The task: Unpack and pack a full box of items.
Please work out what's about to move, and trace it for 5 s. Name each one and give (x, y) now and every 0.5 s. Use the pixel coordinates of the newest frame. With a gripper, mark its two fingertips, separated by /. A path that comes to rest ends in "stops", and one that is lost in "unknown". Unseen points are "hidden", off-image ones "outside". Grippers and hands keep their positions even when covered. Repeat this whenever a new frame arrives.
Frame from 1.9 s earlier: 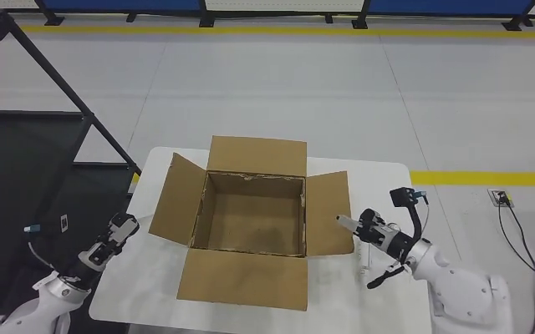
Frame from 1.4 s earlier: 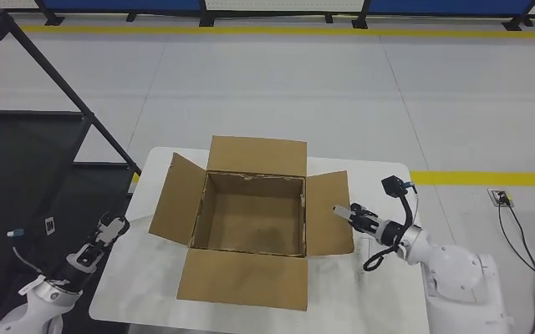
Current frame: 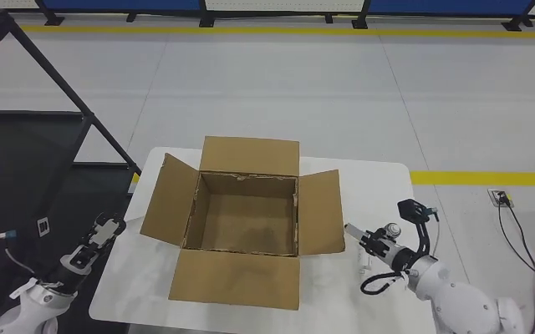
white spray bottle: (364, 255) (364, 255) (368, 248) (372, 240) (376, 232) (337, 194) (278, 191) (244, 212) (247, 219) (242, 221) (243, 222)
robot's left gripper: (117, 215)/(114, 223) (118, 216)/(117, 226) (113, 220)/(109, 231) (111, 219)/(108, 229) (108, 216)/(103, 227) (102, 218)/(93, 230) (74, 227)/(56, 238) (70, 226)/(51, 236) (74, 222)/(57, 232) (87, 219)/(73, 230) (95, 220)/(83, 231)
robot's right gripper: (344, 225)/(376, 236) (346, 255)/(393, 264) (345, 252)/(384, 260) (351, 255)/(373, 260) (365, 239)/(374, 242) (356, 191)/(368, 191) (244, 183)/(253, 179) (245, 217)/(252, 214) (234, 222)/(259, 211) (219, 200)/(252, 184) (251, 195)/(298, 179)

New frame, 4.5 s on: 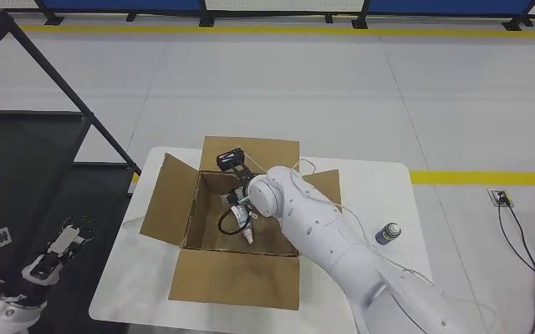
dark blue can: (388, 233) hidden hidden (388, 233) (388, 227) (355, 199) (283, 194) hidden hidden hidden (259, 209)
robot's left gripper: (87, 219)/(73, 230) (95, 220)/(83, 231) (101, 220)/(91, 231) (107, 218)/(100, 230) (102, 219)/(94, 230) (102, 218)/(93, 229) (86, 224)/(71, 233) (88, 222)/(74, 232) (98, 224)/(89, 233) (119, 224)/(118, 232) (154, 223)/(160, 235)
robot's right gripper: (219, 200)/(252, 184) (251, 195)/(298, 179) (361, 201)/(414, 219) (369, 221)/(415, 242) (379, 222)/(402, 234) (368, 186)/(382, 189) (250, 196)/(263, 189) (251, 211)/(261, 206) (239, 213)/(269, 199) (224, 197)/(267, 181) (258, 197)/(307, 182)

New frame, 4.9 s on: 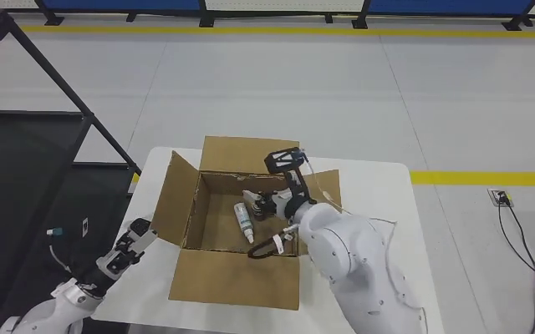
cardboard box: (244, 219) (250, 220) (248, 221) (243, 222) (242, 222) (242, 222) (242, 222) (242, 222) (242, 221) (242, 215) (242, 208)
robot's left gripper: (148, 223)/(154, 234) (182, 228)/(194, 244) (203, 226)/(221, 239) (210, 227)/(229, 237) (212, 225)/(231, 232) (212, 224)/(231, 229) (165, 225)/(176, 231) (165, 281)/(171, 297) (183, 292)/(183, 312) (177, 277)/(166, 294) (176, 250)/(169, 261)
robot's right gripper: (241, 195)/(291, 179) (314, 196)/(352, 194) (311, 204)/(334, 198) (272, 217)/(288, 198) (254, 217)/(275, 199) (254, 215)/(274, 197) (259, 197)/(282, 177) (273, 169)/(300, 160) (280, 153)/(306, 158) (280, 152)/(300, 157) (281, 148)/(297, 147)

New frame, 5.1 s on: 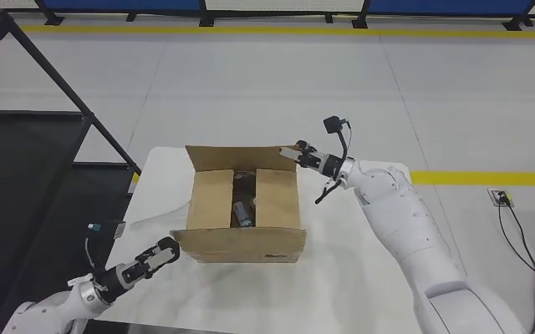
cardboard box: (242, 206) (237, 220) stops
clear tape strip: (160, 216) (155, 219) (155, 219) (155, 219) (155, 219) (155, 219) (155, 219) (155, 219) (154, 218) (142, 209) (126, 198)
robot's left gripper: (177, 244)/(171, 253) (183, 233)/(187, 239) (188, 229)/(197, 235) (200, 223)/(217, 230) (202, 220)/(219, 227) (137, 209)/(142, 208) (143, 219)/(144, 210) (155, 237)/(155, 216) (167, 228)/(166, 203) (158, 209)/(146, 187) (140, 196)/(131, 182)
robot's right gripper: (280, 150)/(295, 147) (268, 167)/(284, 162) (265, 169)/(279, 178) (252, 174)/(266, 192) (250, 198)/(264, 211) (256, 202)/(268, 215) (256, 202)/(268, 215) (259, 195)/(269, 209) stops

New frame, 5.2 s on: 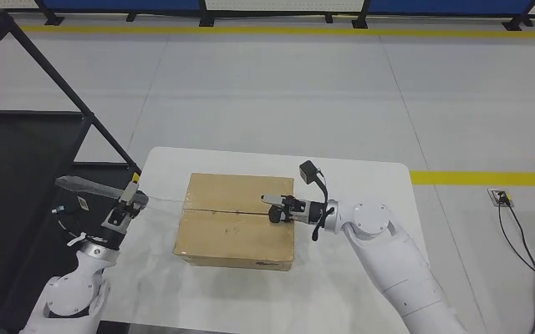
clear tape strip: (120, 194) (156, 203) (193, 212) (230, 220) (231, 224) (231, 227) (230, 228) (226, 227) (228, 221) (231, 214) (234, 210)
robot's left gripper: (139, 193)/(134, 183) (154, 186)/(160, 181) (186, 185)/(199, 185) (208, 191)/(226, 195) (183, 182)/(188, 185) (147, 191)/(145, 192) (148, 190)/(145, 191) (145, 190)/(140, 190) (140, 190)/(134, 190) (147, 191)/(137, 184) (179, 195)/(177, 191)
robot's right gripper: (263, 196)/(271, 212) (265, 196)/(272, 212) (274, 195)/(278, 210) (284, 200)/(284, 213) (290, 219)/(289, 223) (281, 227)/(287, 245) (265, 228)/(275, 249) (256, 233)/(261, 242) (258, 228)/(258, 228) (259, 207)/(259, 207) (264, 197)/(264, 197)

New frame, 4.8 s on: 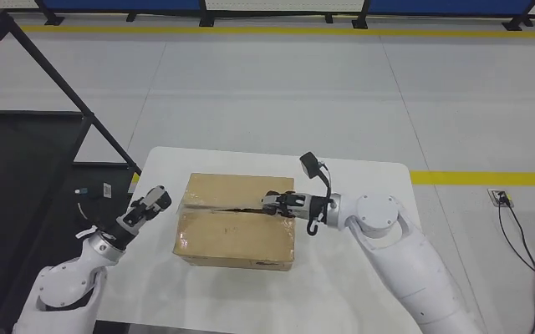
robot's left gripper: (165, 193)/(161, 188) (188, 197)/(186, 192) (194, 199)/(196, 194) (197, 201)/(199, 196) (198, 201)/(200, 196) (199, 201)/(201, 197) (200, 202)/(202, 197) (200, 201)/(201, 197) (198, 199)/(199, 195) (176, 198)/(171, 193) (169, 208)/(160, 202)
robot's right gripper: (261, 200)/(261, 200) (266, 201)/(266, 201) (270, 204)/(270, 205) (268, 199)/(276, 209) (278, 180)/(290, 199) (264, 178)/(264, 178) (257, 184)/(257, 185) (255, 201)/(256, 201) (253, 207)/(253, 207) (240, 204)/(240, 205) (218, 206)/(218, 206)

